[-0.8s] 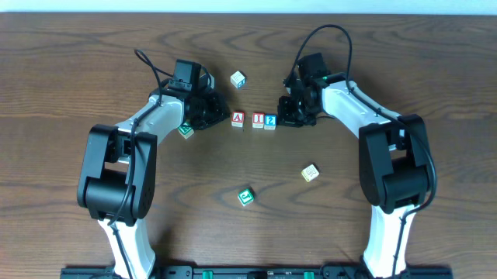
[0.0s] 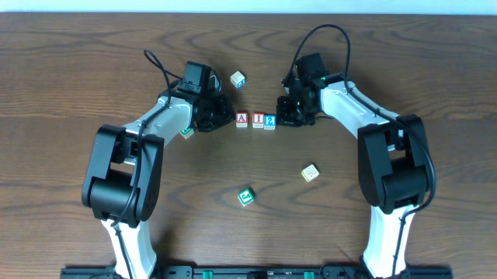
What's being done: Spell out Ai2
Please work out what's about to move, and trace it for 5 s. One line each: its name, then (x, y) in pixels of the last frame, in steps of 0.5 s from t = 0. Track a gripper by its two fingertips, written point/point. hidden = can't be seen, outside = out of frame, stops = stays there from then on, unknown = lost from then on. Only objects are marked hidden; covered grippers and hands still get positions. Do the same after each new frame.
robot's left gripper: (233, 118)/(234, 117) (234, 118)/(235, 118) (234, 118)/(235, 118) (223, 124)/(224, 124) (200, 98)/(200, 98) (149, 131)/(193, 135) (145, 134)/(190, 138) (75, 152)/(131, 152) (99, 180)/(142, 173) (109, 186)/(148, 178) (109, 186)/(148, 178)
robot's right gripper: (277, 122)/(277, 122) (274, 122)/(274, 122) (272, 122)/(272, 122) (282, 124)/(282, 124) (317, 90)/(319, 90) (319, 120)/(364, 112) stops

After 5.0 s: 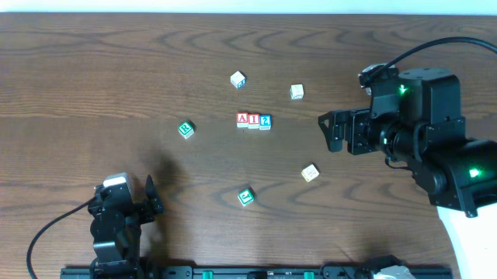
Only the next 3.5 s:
robot's right gripper: (320, 120)/(365, 112) (320, 120)/(365, 112) (337, 130)/(385, 109) (338, 190)/(383, 171) (328, 201)/(366, 183) (320, 208)/(355, 191) stops

